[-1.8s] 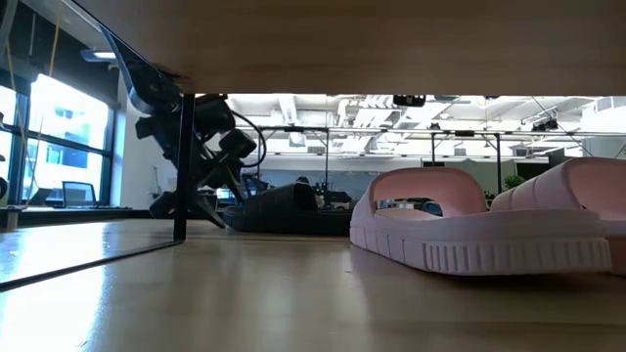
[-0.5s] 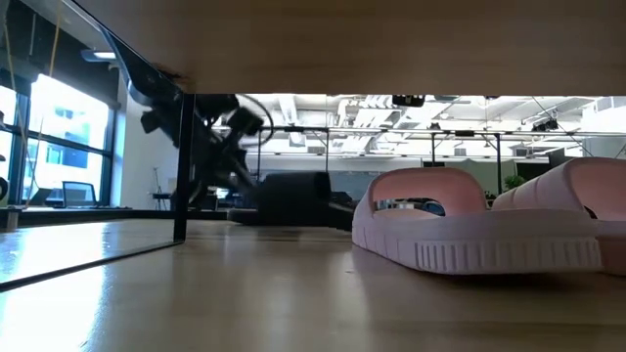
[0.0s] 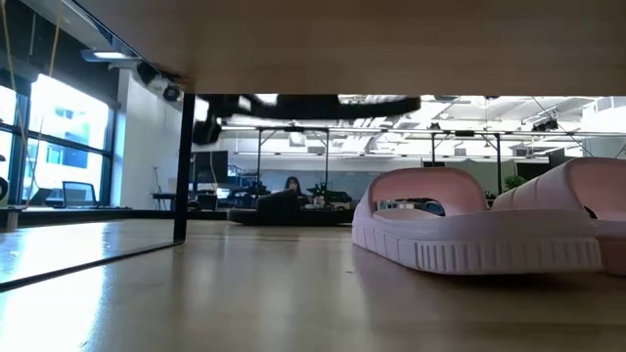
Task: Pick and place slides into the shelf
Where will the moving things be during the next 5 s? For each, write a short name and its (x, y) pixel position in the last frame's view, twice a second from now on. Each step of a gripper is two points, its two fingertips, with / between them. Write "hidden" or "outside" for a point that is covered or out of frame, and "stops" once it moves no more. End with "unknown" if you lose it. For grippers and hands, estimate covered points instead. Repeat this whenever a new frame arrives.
black slide sandal: (315, 101) (286, 97) (233, 157) (215, 180) (223, 186) (206, 197) (176, 208) (178, 208) (141, 211) (133, 214) (132, 220)
wooden shelf with black legs: (364, 70) (364, 70) (364, 70) (362, 69) (358, 67) (355, 65) (352, 63) stops
left gripper: (245, 106)/(250, 96) (233, 82)/(239, 73) (221, 115)/(225, 105) (239, 138)/(243, 125) (251, 142)/(254, 128) (252, 149)/(255, 135) (251, 156)/(255, 141) (260, 153)/(263, 137) (247, 149)/(251, 135) (241, 152)/(245, 137) (234, 163)/(238, 148)

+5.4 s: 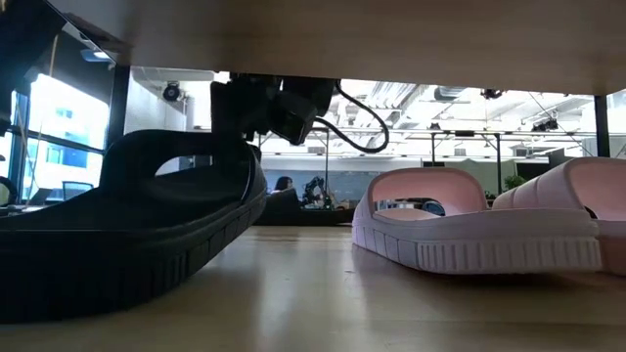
black slide sandal: (131, 227) (133, 232) (134, 221) (134, 221) (134, 221) (125, 227) (168, 249) (176, 249) stops
left gripper: (228, 176)/(232, 161) (225, 207)/(233, 186) (233, 194)/(262, 182) (231, 208)/(256, 199) (249, 215)/(264, 212) (233, 219)/(248, 217) (219, 221)/(234, 219) (218, 216)/(233, 214) (222, 188)/(234, 186) (215, 143)/(223, 141) (214, 169)/(226, 160)

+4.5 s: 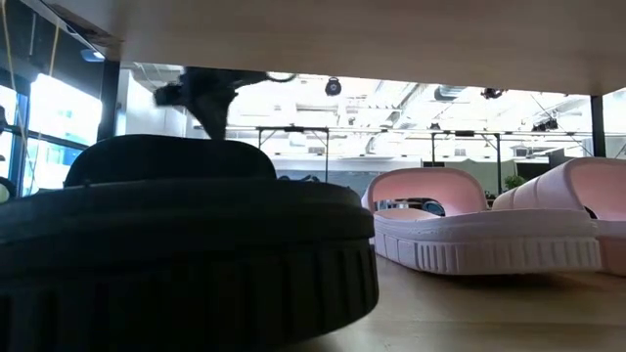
left gripper: (215, 143)/(223, 141) (214, 169)/(226, 160) (213, 189)/(230, 175) (212, 205)/(235, 186) (212, 218)/(239, 196) (218, 222)/(245, 199) (232, 222)/(252, 203) (235, 220)/(250, 205) (239, 218)/(247, 207) (247, 194)/(253, 186) (256, 156)/(263, 149)

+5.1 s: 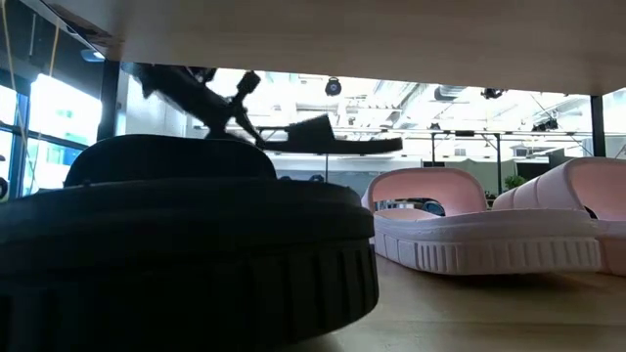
black slide sandal: (176, 249) (176, 249) (176, 249) (176, 249) (176, 249) (176, 249) (155, 249) (122, 245) (108, 239) stops
black slide sandal: (325, 140) (293, 107) (246, 129) (238, 153) (276, 158) (277, 165) (287, 167) (295, 173) (296, 176) (303, 182) (313, 218)
left gripper: (258, 149)/(265, 142) (228, 91)/(234, 84) (195, 92)/(202, 83) (196, 110)/(206, 101) (218, 105)/(229, 95) (220, 113)/(231, 102) (227, 110)/(239, 99) (234, 105)/(245, 94) (239, 95)/(250, 83) (245, 99)/(256, 86) (255, 138)/(265, 135)

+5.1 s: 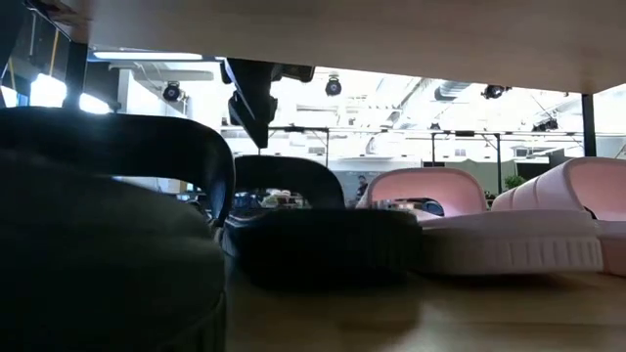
black slide sandal: (315, 227) (315, 225) (315, 224) (315, 223) (319, 226) (337, 239) (377, 249) (381, 241) stops
left gripper: (257, 148)/(267, 147) (250, 165)/(261, 163) (243, 182)/(256, 180) (239, 198)/(252, 197) (243, 212)/(258, 210) (245, 221)/(264, 219) (248, 221)/(269, 219) (251, 215)/(270, 212) (245, 168)/(258, 164) (226, 133)/(237, 131) (208, 94)/(217, 92)

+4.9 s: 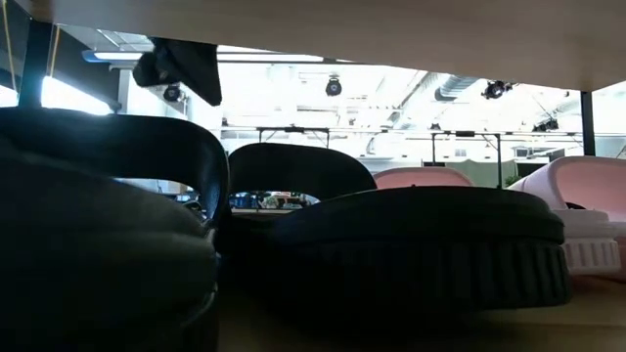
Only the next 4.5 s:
black slide sandal: (381, 241) (381, 241) (381, 241) (381, 241) (381, 241) (381, 241) (368, 247) (361, 251) stops
pink slide sandal: (473, 226) (473, 226) (473, 226) (473, 226) (473, 226) (473, 226) (498, 234) (516, 240) (526, 244) (536, 248)
pink slide sandal: (579, 212) (579, 212) (579, 212) (579, 212) (579, 212) (579, 212) (588, 212) (598, 212) (608, 212) (617, 212)
left gripper: (211, 106)/(220, 104) (195, 50)/(203, 48) (212, 58)/(219, 56) (231, 76)/(237, 72) (226, 113)/(235, 109) (217, 164)/(228, 160) (218, 188)/(230, 184) (219, 196)/(232, 192) stops
right gripper: outside outside outside (386, 104)/(394, 99) (381, 137)/(391, 134) (373, 192)/(385, 192) (381, 214)/(394, 214) (390, 219)/(404, 219) (398, 220)/(412, 220) (405, 221)/(421, 221)

